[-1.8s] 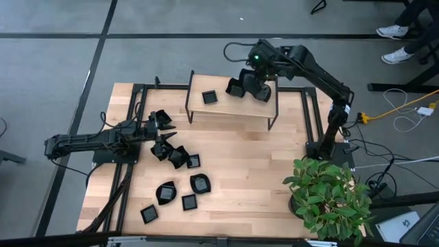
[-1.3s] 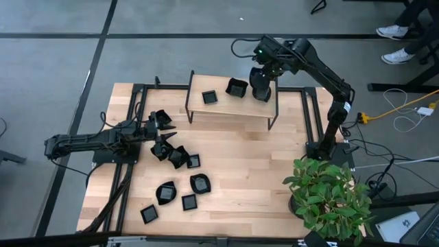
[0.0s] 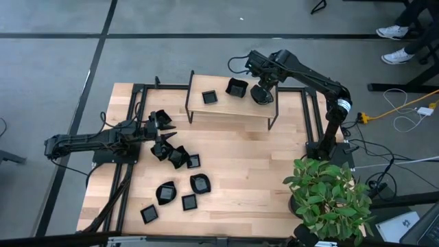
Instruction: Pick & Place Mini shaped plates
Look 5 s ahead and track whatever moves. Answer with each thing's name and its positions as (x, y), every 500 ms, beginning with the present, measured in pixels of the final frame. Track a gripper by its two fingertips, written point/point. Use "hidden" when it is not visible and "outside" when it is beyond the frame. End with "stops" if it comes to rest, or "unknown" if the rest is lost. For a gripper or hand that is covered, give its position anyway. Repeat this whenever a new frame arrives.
robot's right gripper: (268, 83)/(270, 80) (262, 91)/(265, 88) (257, 102)/(259, 98) (252, 104)/(252, 104) (251, 109)/(251, 109) (276, 129)/(276, 129) (268, 139)/(268, 139) (252, 144)/(252, 143) (256, 147)/(255, 146) (264, 149)/(264, 149) (267, 142)/(267, 141)

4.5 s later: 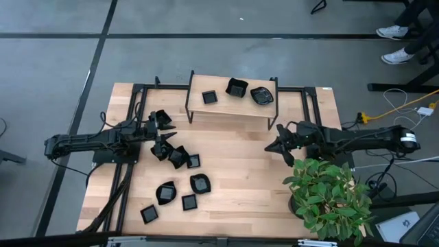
robot's left gripper: (176, 128)/(177, 133) (176, 128)/(177, 133) (176, 128)/(177, 133) (176, 128)/(177, 133) (176, 128)/(177, 133) (176, 128)/(177, 133) (176, 128)/(177, 133) (176, 128)/(177, 133) (176, 127)/(177, 132) (173, 123)/(174, 127) (172, 110)/(174, 115)
robot's right gripper: (264, 149)/(264, 149) (267, 142)/(267, 141) (270, 138)/(270, 137) (274, 144)/(273, 143) (274, 144)/(273, 143) stops

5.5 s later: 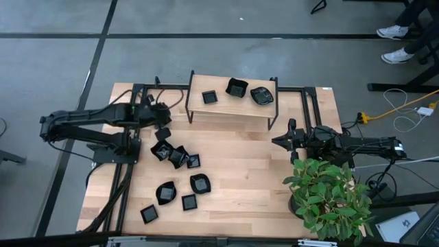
black wavy square bowl: (162, 119) hidden hidden (162, 119) (162, 119) (162, 119) (162, 119) (164, 116) (177, 118) (190, 116) (202, 110)
robot's left gripper: (167, 113)/(169, 117) (162, 123)/(164, 126) (160, 126)/(163, 132) (159, 124)/(162, 130) (160, 123)/(163, 129) (160, 126)/(161, 129) (161, 128)/(161, 128) (167, 122)/(167, 122) (174, 123)/(174, 123) (192, 130)/(192, 130) (199, 118)/(199, 118)

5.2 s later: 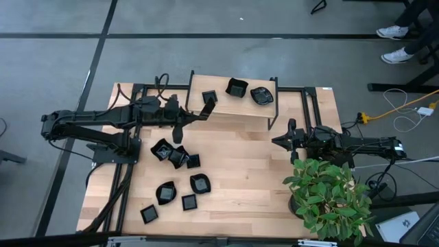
black wavy square bowl: (207, 108) (214, 98) (228, 89) (239, 83) (239, 80) (238, 83) (237, 87) stops
robot's left gripper: (199, 117)/(199, 117) (206, 107)/(206, 107) (222, 97)/(222, 97) (231, 92)/(231, 92) (232, 89)/(232, 89) (232, 90)/(232, 91) (231, 89)/(231, 91) (229, 89)/(230, 94) (214, 105)/(213, 110) (193, 112)/(194, 116) (181, 118)/(182, 122)

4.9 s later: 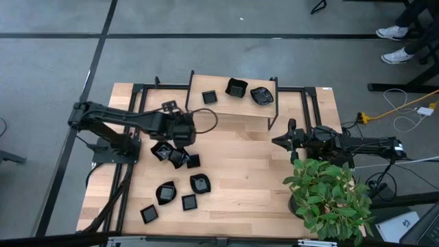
robot's left gripper: (183, 117)/(184, 121) (170, 125)/(172, 128) (171, 126)/(173, 129) (165, 117)/(167, 118) (162, 119)/(166, 121) (160, 118)/(165, 121) (168, 123)/(171, 128) (166, 123)/(169, 128) (165, 124)/(168, 128) (167, 125)/(167, 125) (171, 123)/(171, 123)

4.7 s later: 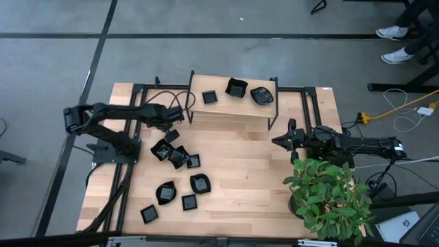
small black square plate: (165, 119) (171, 116) (177, 112) (184, 108) (191, 101) (196, 94) (204, 89) (210, 94) stops
robot's left gripper: (168, 124)/(168, 124) (172, 122)/(172, 123) (173, 119)/(173, 119) (182, 115)/(182, 115) (188, 107)/(188, 107) (193, 102)/(193, 102) (203, 95)/(203, 95) (210, 99)/(210, 99) (209, 99)/(209, 99) stops

